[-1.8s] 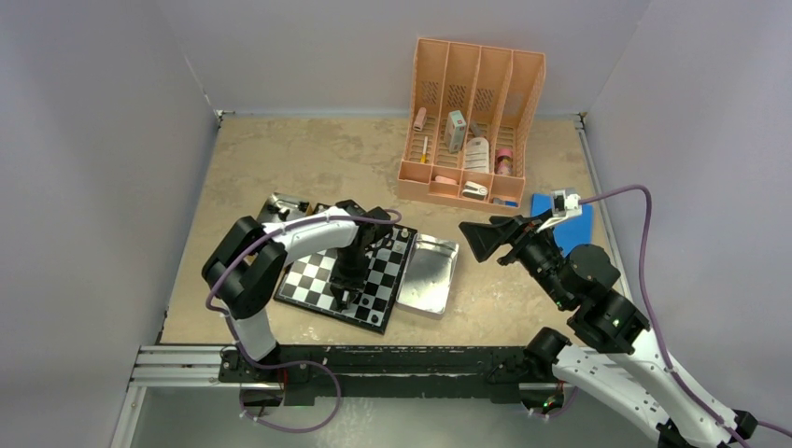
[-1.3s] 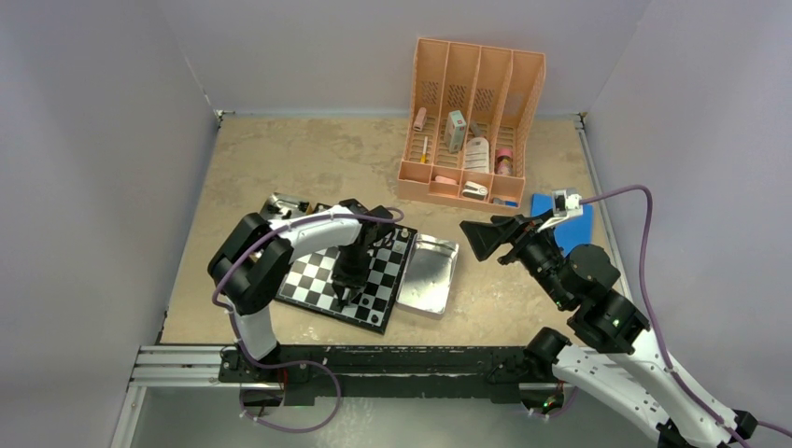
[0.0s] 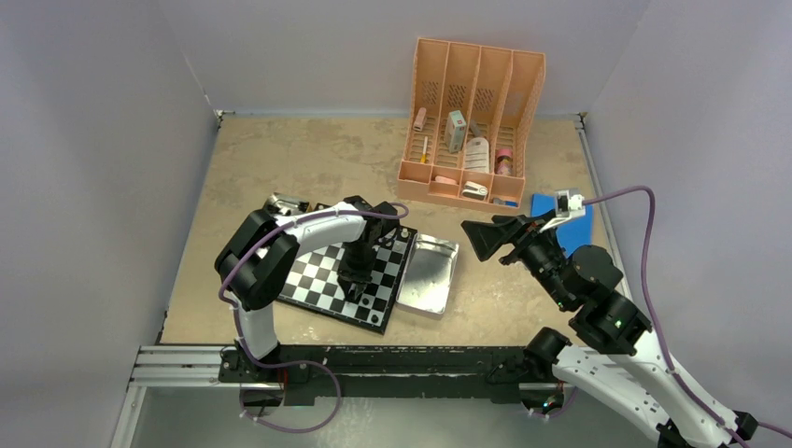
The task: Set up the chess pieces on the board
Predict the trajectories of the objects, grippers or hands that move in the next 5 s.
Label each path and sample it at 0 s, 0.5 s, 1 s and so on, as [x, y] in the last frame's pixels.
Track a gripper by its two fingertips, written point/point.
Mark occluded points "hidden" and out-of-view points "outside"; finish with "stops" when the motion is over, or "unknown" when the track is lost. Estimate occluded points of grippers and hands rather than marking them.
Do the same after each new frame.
robot's left gripper: [348, 297]/[354, 298] [351, 291]/[359, 294] [351, 283]/[360, 285] [348, 296]/[356, 297] [353, 294]/[358, 295] [351, 290]/[359, 292] [335, 240]/[343, 240] [274, 204]/[281, 202] [271, 227]/[280, 222] [267, 231]/[276, 226] [269, 236]/[277, 231]

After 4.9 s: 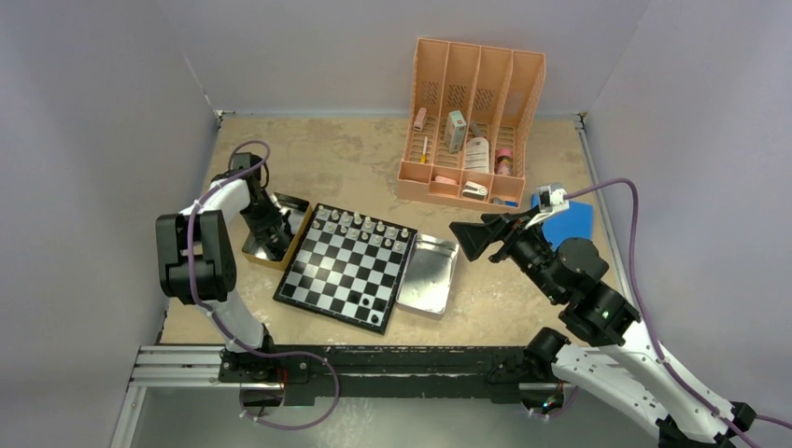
black chess piece: [275, 235] [278, 228] [281, 221] [301, 212] [339, 232] [351, 253] stops
robot's left gripper: [268, 236]/[277, 231] [273, 236]/[279, 233] [275, 228]/[280, 225] [294, 210]/[299, 207] [339, 231]/[343, 231] [352, 250]/[354, 253] [355, 254]/[357, 257] [356, 255]/[357, 259] [356, 255]/[357, 259] [340, 243]/[352, 252] [307, 220]/[326, 231]
robot's right gripper: [451, 222]/[480, 214] [453, 222]/[481, 214] [454, 222]/[482, 214] [431, 225]/[457, 217] [391, 218]/[408, 214] [359, 224]/[371, 220] [356, 241]/[365, 236] [354, 246]/[360, 243] [355, 243]/[355, 242] [365, 228]/[366, 227] [352, 248]/[352, 248]

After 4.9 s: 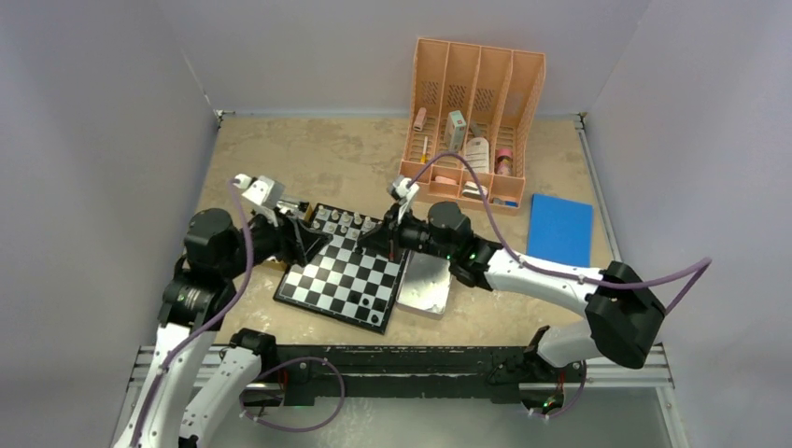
black chess piece: [359, 246] [334, 281] [323, 297] stops
robot's left gripper: [313, 223]/[331, 234] [261, 208]/[287, 219] [249, 214]/[278, 222] [265, 221]/[293, 228] [270, 221]/[298, 227] [282, 217]/[308, 222] [286, 215]/[320, 213] [268, 211]/[295, 205] [274, 203]/[291, 203] [279, 203]/[291, 204] [282, 213]/[292, 214]
robot's right gripper: [358, 240]/[359, 239] [325, 287]/[325, 286] [317, 298]/[317, 296] [319, 300]/[319, 298] [319, 303]/[321, 296] [322, 305]/[326, 287] [316, 289]/[326, 261] [351, 278]/[369, 244] [373, 275]/[394, 245] stops

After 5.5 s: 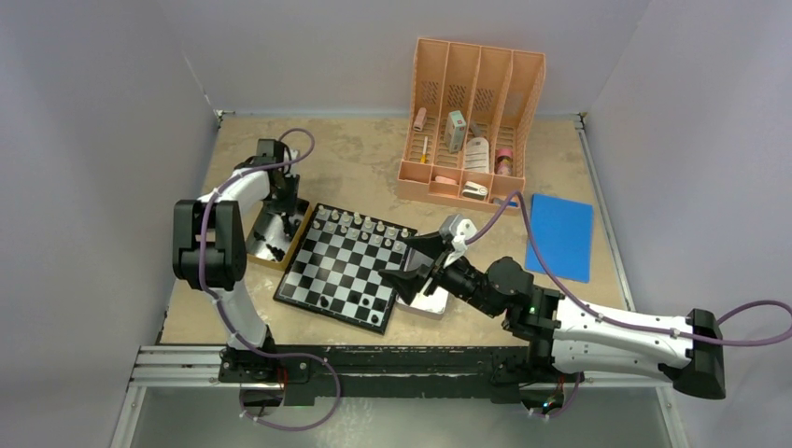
black chess piece: [285, 217] [283, 214] [282, 206] [301, 189] [333, 207] [356, 234] [358, 239] [359, 244] [360, 245] [361, 253] [350, 290]
robot's left gripper: [282, 213]/[292, 214] [285, 215]/[291, 216] [280, 204]/[286, 204] [294, 181]/[300, 181] [336, 209]/[340, 210] [356, 235]/[358, 239] [357, 240]/[359, 244] [358, 243]/[359, 247] [354, 238]/[360, 249] [312, 217]/[334, 227] [266, 212]/[297, 213]
robot's right gripper: [379, 270]/[402, 240] [384, 267]/[409, 239] [379, 269]/[404, 244] [370, 258]/[400, 236] [380, 211]/[403, 197] [365, 225]/[373, 220] [361, 230]/[366, 226] [358, 236]/[361, 234] [363, 237]/[364, 236] [364, 243]/[366, 242] [351, 286]/[352, 284]

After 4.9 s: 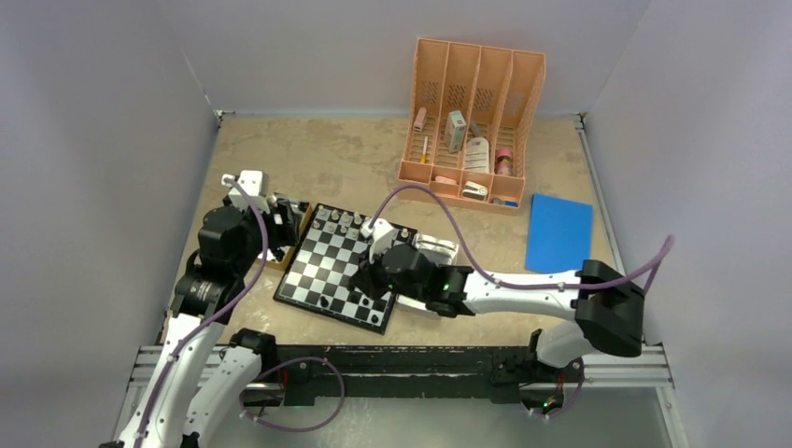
black chess piece: [350, 290] hidden hidden hidden hidden hidden hidden hidden [349, 309] stops
robot's right gripper: [351, 279]/[352, 277] [342, 304]/[344, 303] [346, 306]/[348, 304] [348, 307]/[350, 305] [345, 306]/[347, 304] [344, 305]/[347, 302] [342, 307]/[350, 300] [334, 298]/[349, 285] [354, 292]/[371, 277] stops

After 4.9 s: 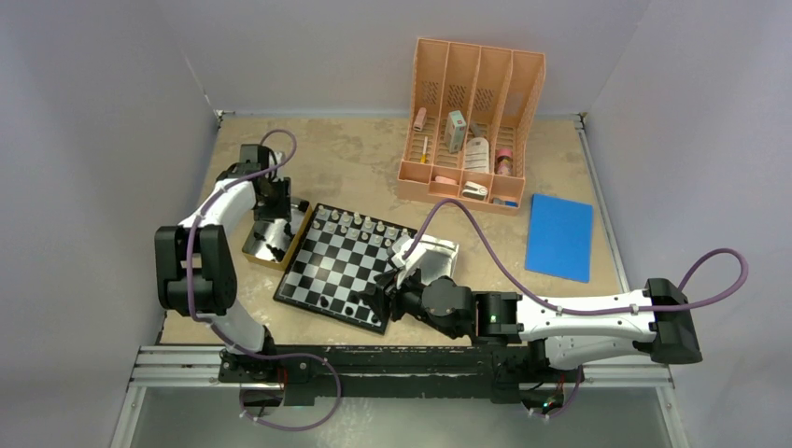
black chess piece: [288, 229] [288, 229] [288, 229] [284, 221] [281, 215] [281, 215] [281, 215] [284, 211] [302, 208] [331, 227] [353, 252]
robot's left gripper: [276, 220]/[290, 219] [283, 231]/[294, 230] [288, 233]/[291, 232] [280, 220]/[287, 219] [273, 209]/[283, 207] [274, 212]/[284, 209] [282, 216]/[289, 214] [285, 217]/[290, 216] [298, 201]/[303, 201] [338, 232]/[341, 232] [354, 252]/[355, 253]
robot's right gripper: [359, 292]/[373, 278] [359, 292]/[372, 278] [360, 292]/[373, 278] [359, 293]/[372, 278] [358, 293]/[372, 279] [360, 293]/[374, 279] [361, 293]/[375, 278] [361, 293]/[376, 278] [368, 292]/[382, 276] [374, 282]/[391, 260] [367, 288]/[378, 257]

